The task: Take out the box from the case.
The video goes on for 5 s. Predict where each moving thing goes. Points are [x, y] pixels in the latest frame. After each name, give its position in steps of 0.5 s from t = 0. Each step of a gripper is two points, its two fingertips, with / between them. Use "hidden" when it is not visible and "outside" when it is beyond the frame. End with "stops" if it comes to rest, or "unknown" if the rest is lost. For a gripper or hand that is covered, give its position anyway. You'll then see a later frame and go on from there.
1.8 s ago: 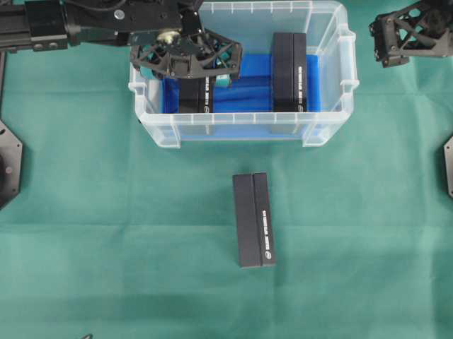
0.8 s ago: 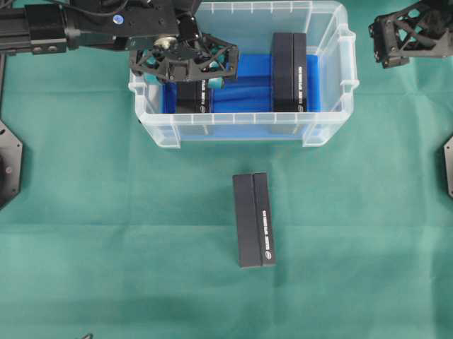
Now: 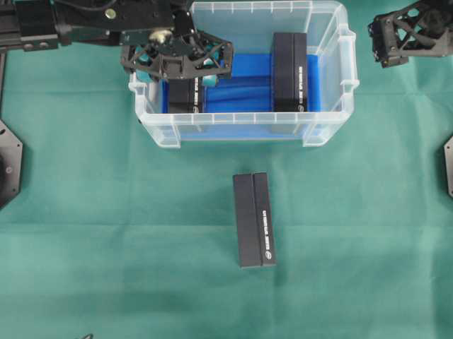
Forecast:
black cardboard box: [187, 75] [189, 66] [170, 46] [167, 42] [165, 40] [165, 40] [166, 67] [164, 133] [154, 198] [156, 199] [156, 204]
robot's left gripper: [176, 75]/[206, 77] [172, 47]/[207, 48] [147, 18]/[186, 18] [143, 10]/[183, 9] [142, 9]/[183, 9] [142, 9]/[182, 9] [145, 36]/[186, 36] [139, 111]/[181, 111] [130, 186]/[172, 186] [128, 194]/[170, 195] [133, 199]/[172, 201]

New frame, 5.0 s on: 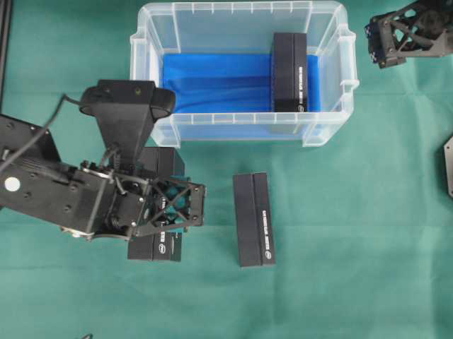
black cardboard box: [156, 204] [158, 211] [161, 216] [162, 220] stops
robot's left gripper: [133, 199]/[172, 201] [144, 211]/[177, 212] [141, 212]/[173, 213] [147, 215]/[178, 216] [140, 217]/[189, 219] [137, 216]/[186, 218] [117, 205]/[174, 204] [109, 196]/[169, 196] [62, 199]/[121, 203] [41, 181]/[99, 184] [29, 100]/[86, 100]

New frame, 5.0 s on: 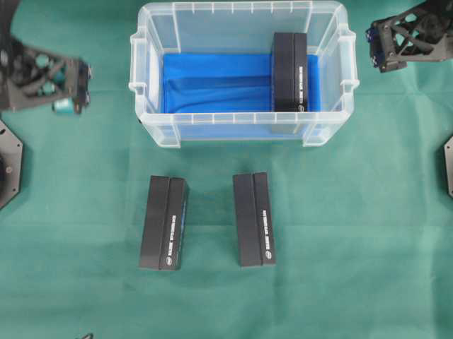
robot's left gripper: [29, 100]/[86, 100] [16, 44]/[72, 44] [18, 44]/[74, 44] [19, 45]/[75, 44] stops
robot's right gripper: [370, 46]/[423, 41] [372, 47]/[426, 44] [370, 48]/[424, 46] [320, 50]/[372, 48] [272, 54]/[325, 51] [269, 54]/[322, 53] [269, 54]/[322, 53] [269, 55]/[322, 54] [272, 62]/[324, 60] [271, 68]/[321, 66] [269, 70]/[318, 68]

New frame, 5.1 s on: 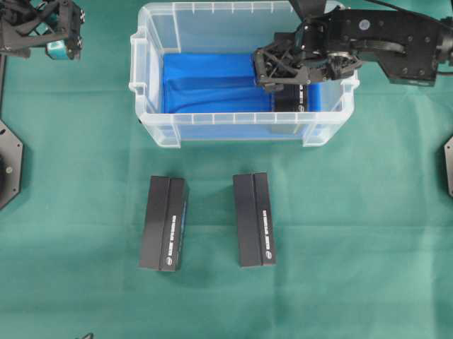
black cardboard box: [290, 73] [290, 73] [291, 72] [294, 70] [298, 68] [308, 60] [313, 51] [314, 48] [315, 47] [316, 47] [319, 58]
robot's right gripper: [268, 70]/[317, 68] [265, 74]/[313, 72] [267, 74]/[310, 72] [271, 73]/[306, 72] [278, 61]/[315, 61] [289, 40]/[330, 41] [291, 25]/[335, 26] [294, 21]/[338, 22] [294, 20]/[339, 20] [295, 19]/[340, 19] [296, 34]/[341, 33]

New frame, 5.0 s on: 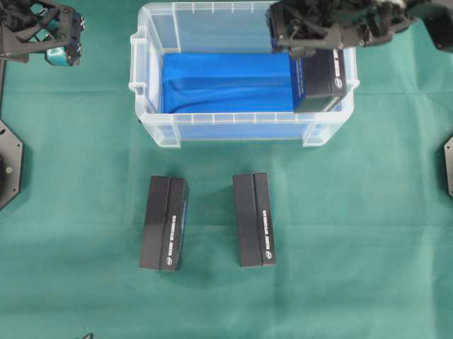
black cardboard box: [319, 57] [321, 102] [336, 163] [337, 186] [331, 203] [327, 213] [323, 218] stops
robot's right gripper: [296, 32]/[341, 31] [297, 85]/[344, 82] [313, 151]/[362, 148] [321, 173]/[370, 170] [312, 194]/[357, 192] [311, 207]/[350, 207] [309, 211]/[347, 210] [307, 213]/[345, 213] [309, 208]/[360, 208] [316, 202]/[370, 202] [324, 182]/[382, 183]

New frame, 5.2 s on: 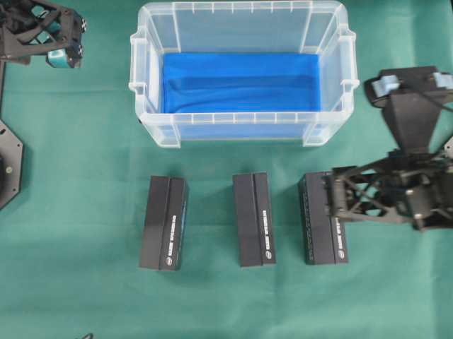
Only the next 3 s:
robot's right gripper: [334, 183]/[392, 184] [379, 171]/[439, 172] [375, 134]/[433, 132] [376, 83]/[433, 81] [379, 44]/[435, 42] [372, 37]/[426, 35] [371, 38]/[426, 36]

